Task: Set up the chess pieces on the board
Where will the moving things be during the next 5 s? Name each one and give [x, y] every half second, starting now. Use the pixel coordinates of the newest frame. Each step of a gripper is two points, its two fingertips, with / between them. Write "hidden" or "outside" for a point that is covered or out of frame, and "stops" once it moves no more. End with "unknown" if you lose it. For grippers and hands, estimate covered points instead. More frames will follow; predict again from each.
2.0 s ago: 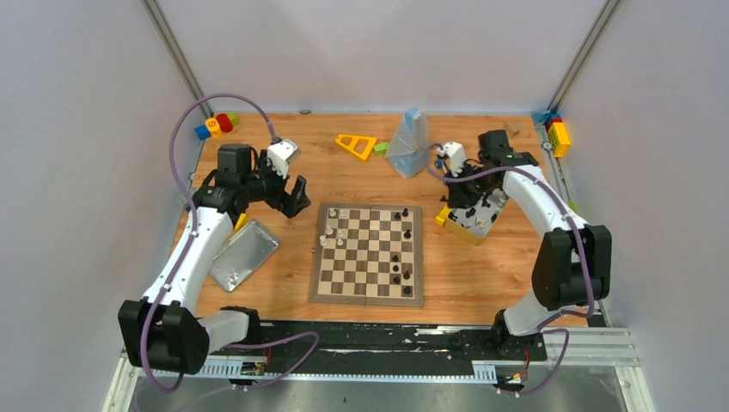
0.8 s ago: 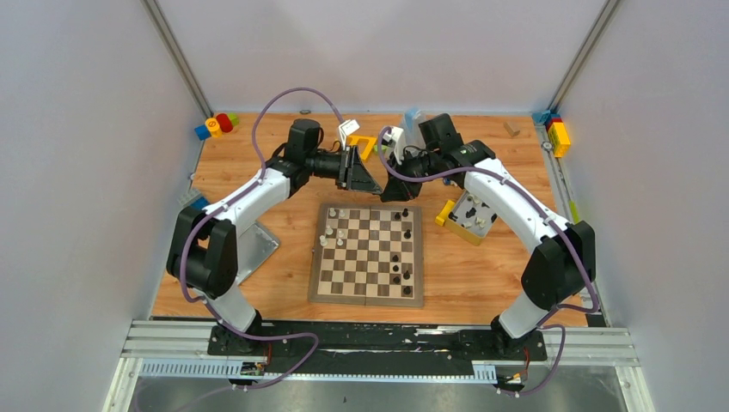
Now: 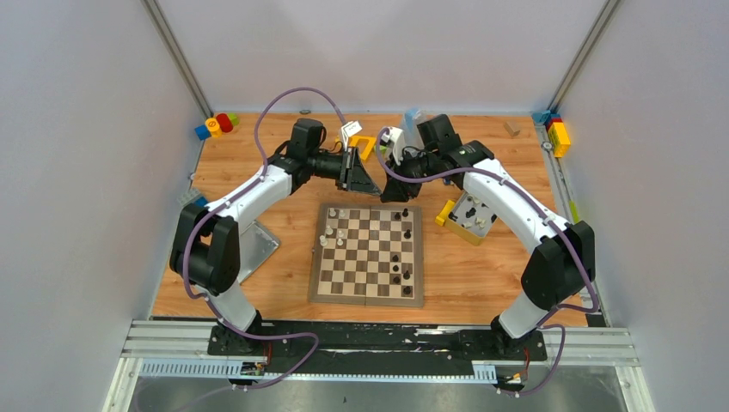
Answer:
black chess piece: [379, 195] [382, 189] [388, 172] [389, 171] [390, 171] [390, 172] [390, 172] [390, 172] [390, 172] [392, 174] [400, 183]
robot's left gripper: [380, 193]/[381, 193] [379, 186]/[380, 186] [384, 169]/[385, 169] [387, 167]/[387, 167] [389, 169]/[389, 169] [389, 169]/[390, 170] [388, 169]/[389, 170] [388, 168]/[389, 169] [389, 169]/[390, 169] [388, 172]/[390, 174] [366, 163]/[379, 180]
robot's right gripper: [383, 199]/[384, 195] [392, 177]/[401, 166] [395, 169]/[398, 164] [393, 172]/[394, 170] [392, 171]/[393, 171] [392, 171]/[393, 170] [392, 172]/[393, 170] [392, 172]/[393, 171] [392, 172]/[393, 171] [393, 173]/[393, 172] [406, 185]/[406, 184]

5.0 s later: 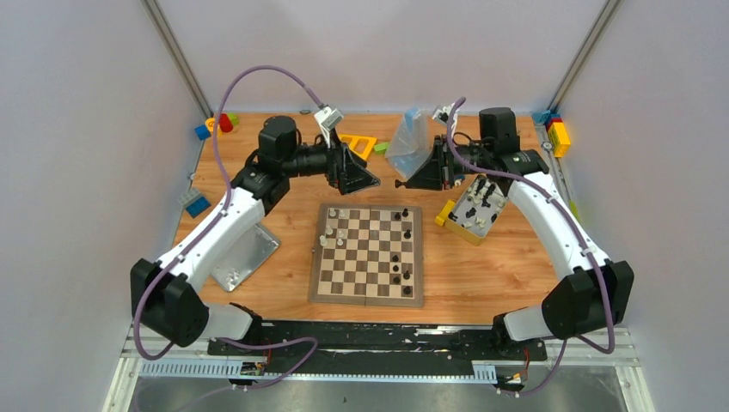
robot's left gripper: [368, 164]/[380, 180] [311, 165]/[335, 185] [285, 173]/[312, 194] [274, 173]/[303, 192] stops
robot's right gripper: [405, 184]/[406, 183] [411, 225]/[413, 223] [412, 249]/[413, 246] [410, 261]/[411, 258] [410, 264]/[411, 262] [410, 266]/[411, 264] [409, 266]/[409, 263] [409, 269]/[411, 261] stops

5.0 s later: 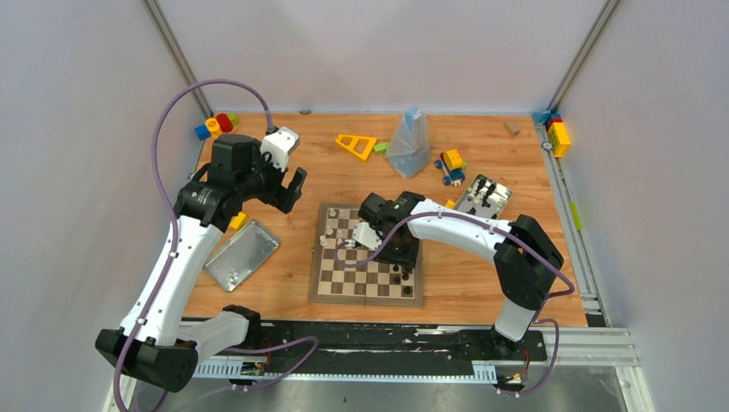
robot's right gripper: [410, 267]/[411, 258] [404, 266]/[405, 257] [401, 269]/[402, 259] [402, 271]/[403, 262] [404, 273]/[405, 264] [402, 272]/[403, 262] [410, 228]/[414, 219] [470, 190]/[480, 188] [480, 202]/[488, 201] [485, 201]/[493, 199] [475, 201]/[483, 200]

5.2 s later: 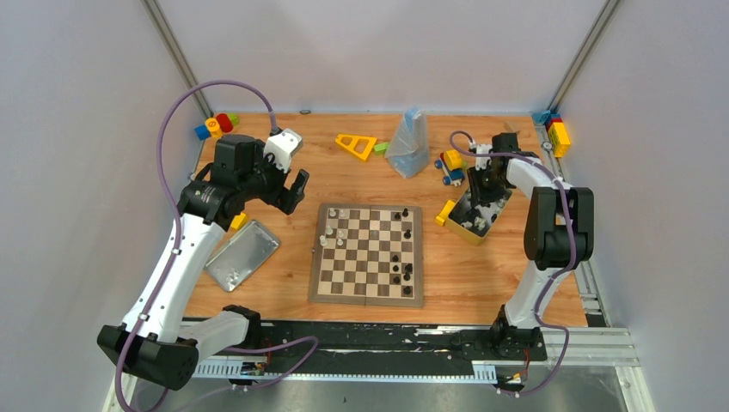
black chess piece: [470, 213] [470, 213] [470, 213] [470, 214] [470, 215] [471, 215] [472, 215] [474, 208] [458, 202] [437, 199] [414, 202]
robot's left gripper: [275, 175]/[303, 195] [275, 175]/[303, 195] [275, 175]/[303, 195] [275, 175]/[303, 195] [283, 178]/[309, 197] [284, 178]/[311, 198] [285, 178]/[311, 197] [285, 178]/[311, 197] [304, 179]/[326, 198] [378, 189]/[388, 202] [406, 188]/[413, 198]
robot's right gripper: [473, 205]/[479, 203] [471, 208]/[476, 207] [472, 209]/[474, 209] [475, 204]/[475, 204] [472, 200]/[480, 198] [469, 215]/[478, 213] [471, 217]/[473, 217] [474, 208]/[475, 208] [472, 205]/[473, 204] [440, 207]/[441, 206] [418, 207]/[419, 206]

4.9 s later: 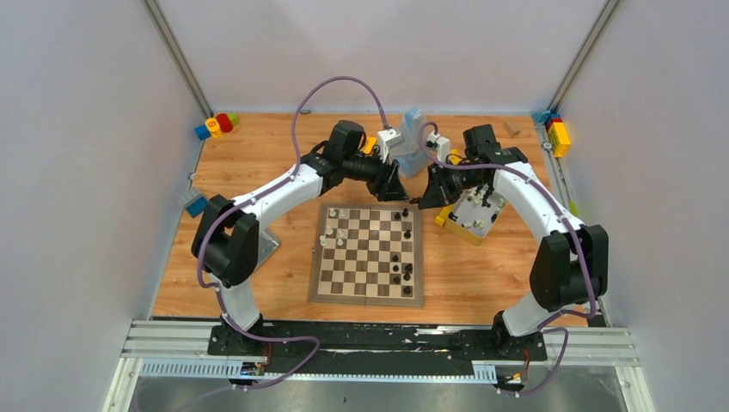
black chess piece: [415, 201] [412, 203] [412, 203] [412, 203] [411, 202] [399, 199] [403, 212] [405, 218] [406, 222] stops
robot's left gripper: [403, 188]/[410, 199] [410, 189]/[416, 198] [412, 195]/[417, 202] [413, 199]/[415, 202] [412, 203]/[412, 203] [398, 194]/[398, 194] [400, 210]/[400, 210] [403, 218]/[403, 218] [405, 222]/[405, 222] stops
robot's right gripper: [420, 206]/[421, 206] [417, 207]/[417, 207] [417, 207]/[417, 207] [417, 207]/[418, 207] [416, 208]/[421, 205] [440, 200]/[450, 196] [466, 200]/[478, 197] [483, 200]/[494, 199] stops

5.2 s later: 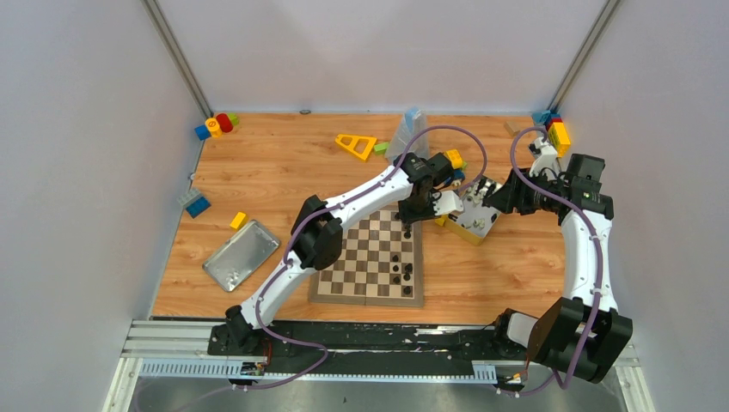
robot's left gripper: [407, 226]/[407, 226] [407, 223]/[408, 227] [407, 221]/[407, 227] [400, 197]/[402, 209] [378, 199]/[381, 214] [375, 201]/[378, 216] [375, 203]/[378, 217] [374, 205]/[377, 219] [374, 205]/[377, 219] [375, 205]/[378, 219] [361, 187]/[368, 200]
robot's right gripper: [487, 200]/[499, 198] [487, 200]/[499, 199] [487, 201]/[499, 200] [496, 195]/[508, 196] [494, 192]/[504, 190] [483, 193]/[493, 193] [481, 194]/[489, 195] [485, 191]/[492, 191] [486, 193]/[492, 193] [486, 195]/[490, 195] [487, 177]/[490, 176]

